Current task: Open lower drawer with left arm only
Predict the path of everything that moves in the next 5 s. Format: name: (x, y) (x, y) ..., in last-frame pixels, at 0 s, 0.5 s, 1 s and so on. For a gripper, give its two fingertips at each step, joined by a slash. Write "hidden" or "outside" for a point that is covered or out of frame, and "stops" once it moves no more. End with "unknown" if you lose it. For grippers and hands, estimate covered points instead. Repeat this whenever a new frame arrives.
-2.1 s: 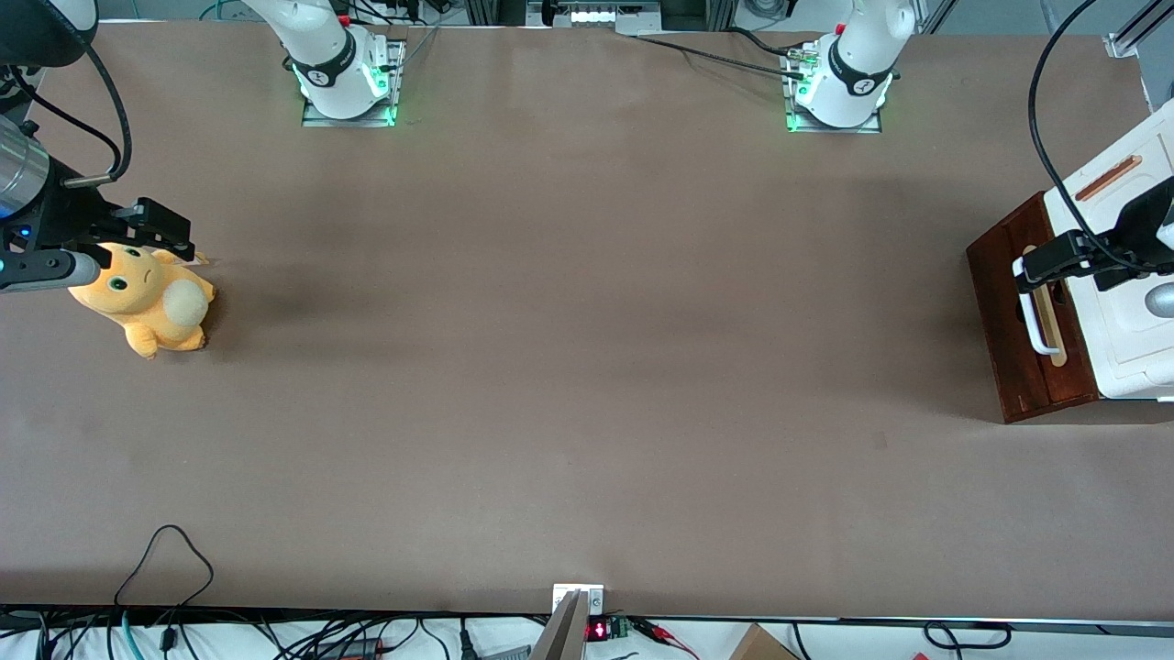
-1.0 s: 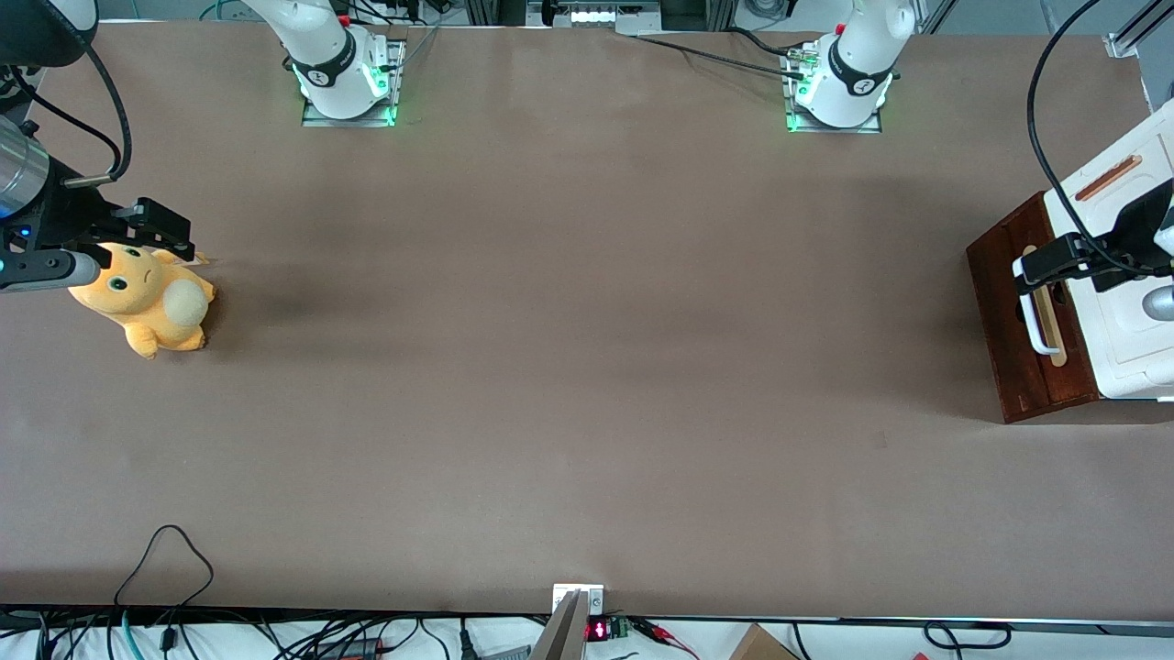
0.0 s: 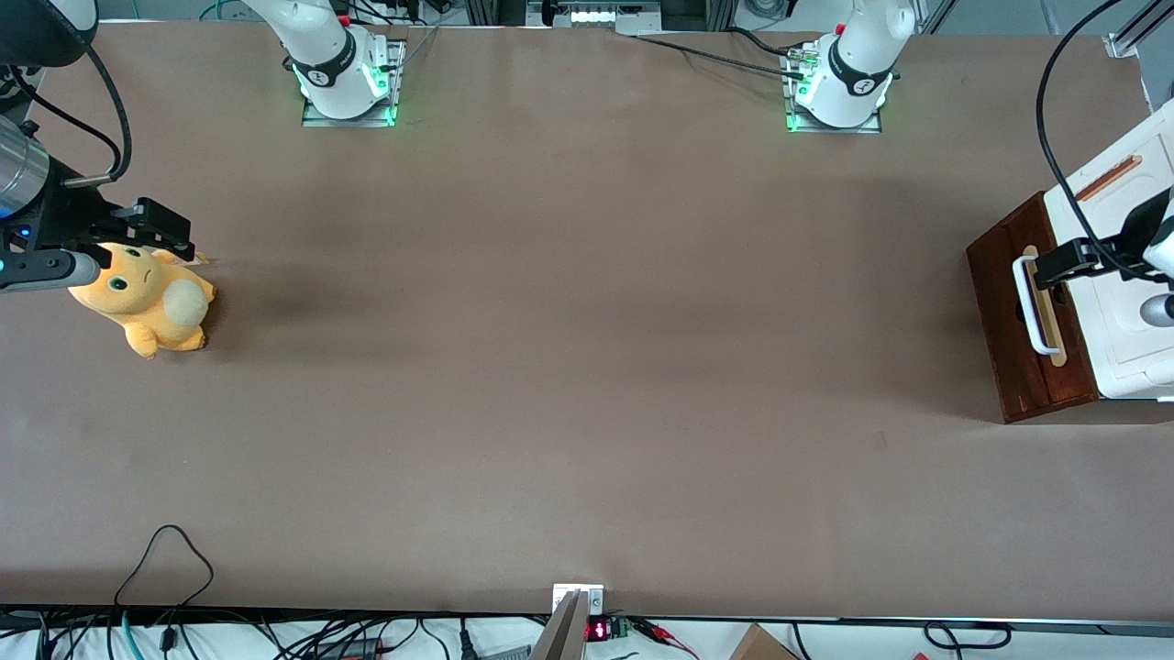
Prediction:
gripper: (1039, 282)/(1118, 274) (1028, 280)/(1105, 270) (992, 292)/(1069, 287) (989, 296)/(1060, 294) (994, 312)/(1054, 314) (974, 308)/(1022, 301) (987, 308)/(1029, 302) (982, 310)/(1022, 307) (994, 312)/(1035, 308) (999, 317)/(1040, 312) (1004, 321)/(1046, 314)

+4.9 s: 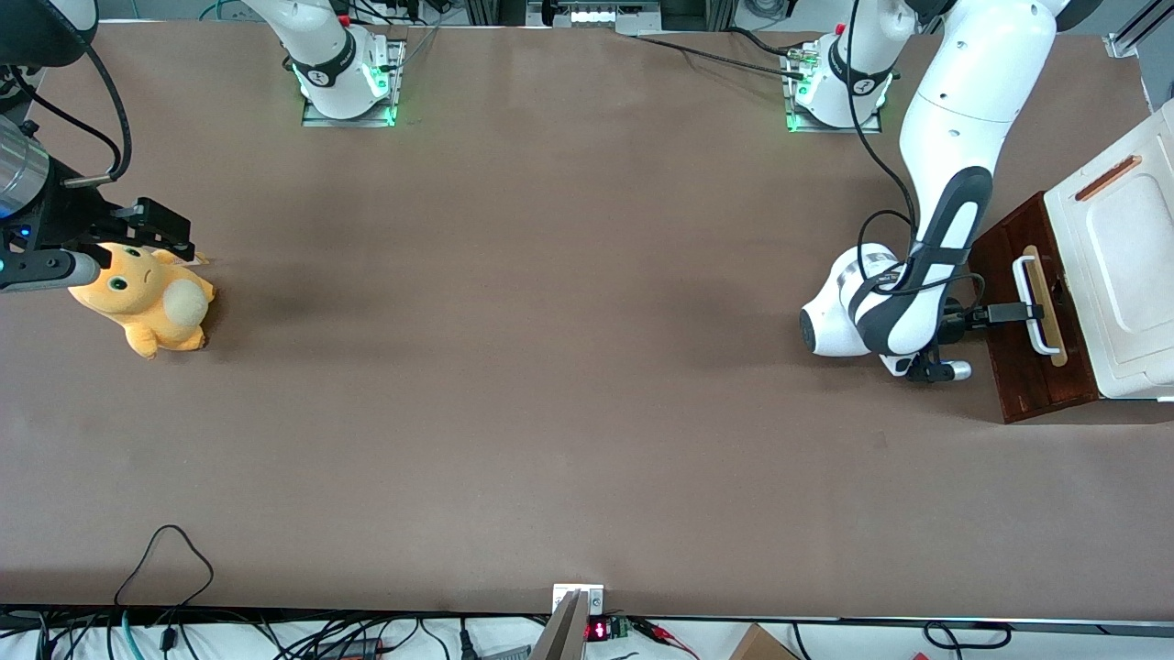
gripper: (1003, 318)/(1044, 311) (1005, 324)/(1047, 315) (997, 329)/(1038, 318) (1005, 326)/(1046, 315) (1010, 322)/(1052, 312) (1012, 322)/(1053, 312) (1019, 320)/(1059, 309) (1027, 318)/(1058, 310) (1028, 316)/(1055, 308) (1035, 308)/(1056, 302) (1034, 308)/(1051, 303)

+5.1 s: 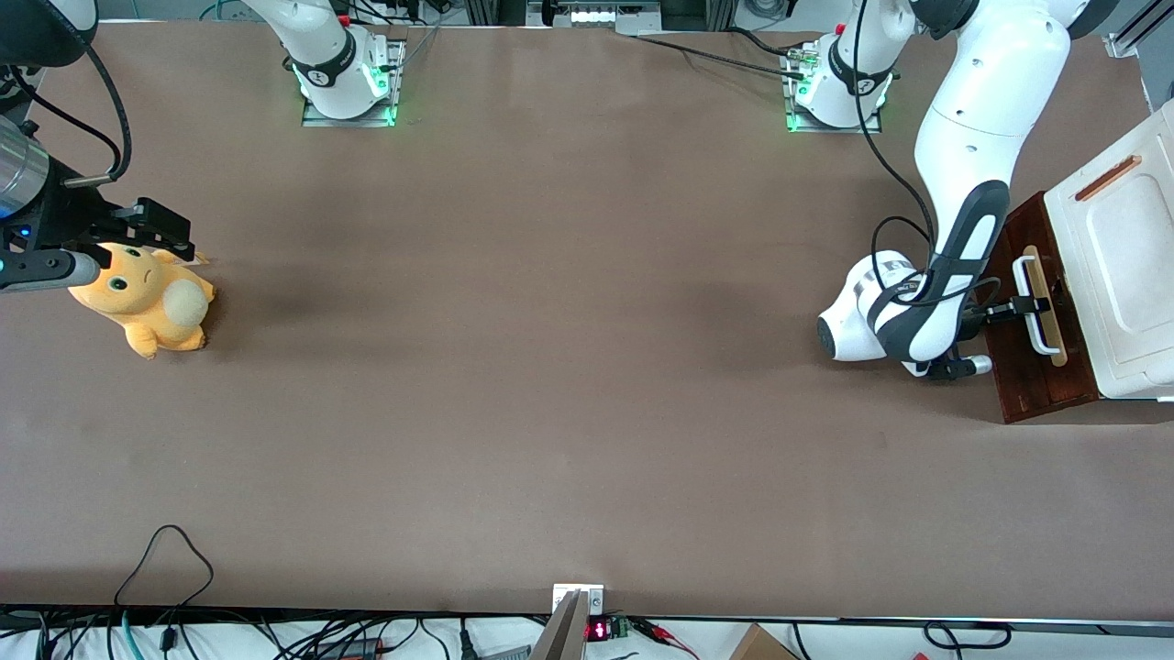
wooden drawer with white handle: (1080, 302) (1080, 302) (1080, 302) (1080, 302) (1078, 303) (1071, 304) (1061, 304) (1050, 302) (1039, 302) (1034, 302) (1029, 302)
gripper: (1034, 308)/(1051, 304) (1036, 305)/(1051, 301) (1039, 303)/(1050, 300) (1040, 303)/(1050, 300) (1038, 304)/(1047, 301) (1029, 305)/(1038, 302) (1019, 303)/(1027, 301) (1006, 303)/(1014, 301) (995, 303)/(1002, 300) (987, 303)/(995, 300) (983, 303)/(990, 300)

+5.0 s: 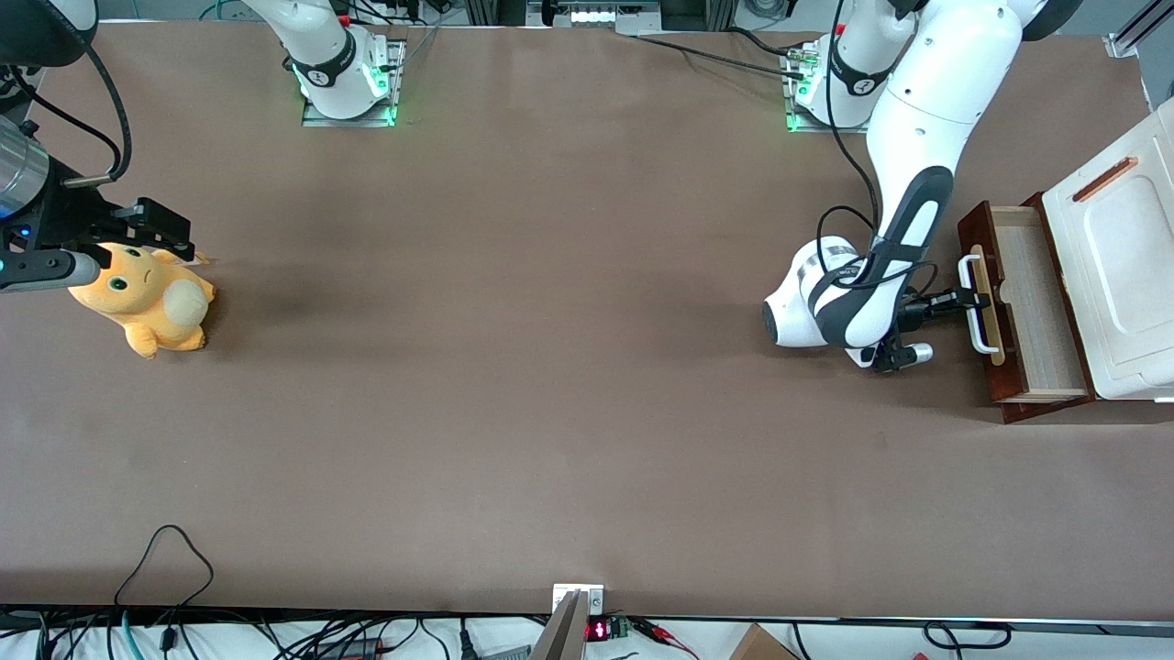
gripper: (983, 303)/(990, 300) (978, 302)/(985, 299) (974, 302)/(981, 299) (960, 292)/(968, 288) (931, 289)/(961, 277) (922, 286)/(959, 275) (943, 298)/(997, 289) (982, 305)/(1053, 289) (1054, 275)/(1135, 259) (1015, 286)/(1093, 278) (994, 287)/(1069, 286)

